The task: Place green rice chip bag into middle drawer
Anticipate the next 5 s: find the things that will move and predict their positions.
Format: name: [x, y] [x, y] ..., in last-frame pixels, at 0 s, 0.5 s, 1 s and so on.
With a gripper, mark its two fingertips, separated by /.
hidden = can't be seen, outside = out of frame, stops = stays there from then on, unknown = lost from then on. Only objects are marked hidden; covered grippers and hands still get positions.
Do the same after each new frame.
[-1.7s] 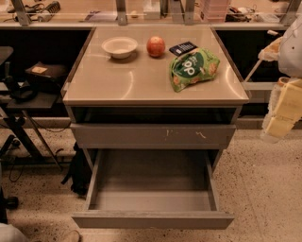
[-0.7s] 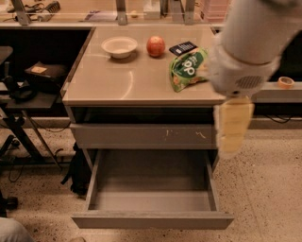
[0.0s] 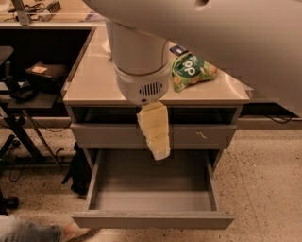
robot gripper: [161, 156]/[132, 69] [168, 143]/[139, 57] [190, 106]/[166, 35] [220, 58]/[203, 9] [236, 31]/[224, 0] [241, 21]/[234, 0] [222, 34]/[219, 2] [199, 46]/[202, 6] [194, 50]/[199, 11] [196, 59]/[201, 22] [198, 77]/[204, 42]

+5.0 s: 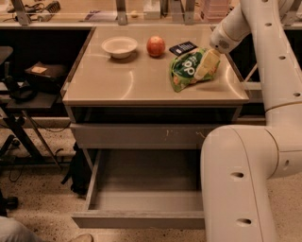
green rice chip bag: [193, 69] [193, 69] [193, 69] [191, 69] [190, 69] [189, 69] [200, 63] [223, 50] [257, 28] [256, 31] [260, 38]
robot gripper: [198, 77]/[204, 42] [196, 78]/[201, 44] [193, 80]/[198, 48] [191, 80]/[194, 53] [189, 81]/[190, 58] [188, 81]/[189, 62] [201, 74]/[201, 58] [223, 61]/[222, 47] [252, 43]/[251, 29] [251, 46]/[251, 31] [255, 54]/[255, 36]

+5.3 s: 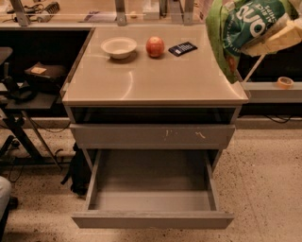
green rice chip bag: [248, 28] [239, 39] [228, 62] [215, 94] [204, 121] [200, 133] [194, 161] [194, 167] [192, 172] [183, 180] [161, 195]
robot gripper: [244, 51]/[244, 31] [239, 61]/[237, 41] [229, 83]/[226, 61] [214, 113]/[214, 90] [203, 138]/[205, 116] [199, 149]/[201, 129] [194, 173]/[196, 156] [193, 178]/[196, 162] [192, 183]/[194, 167] [184, 190]/[186, 175] [163, 205]/[163, 190]

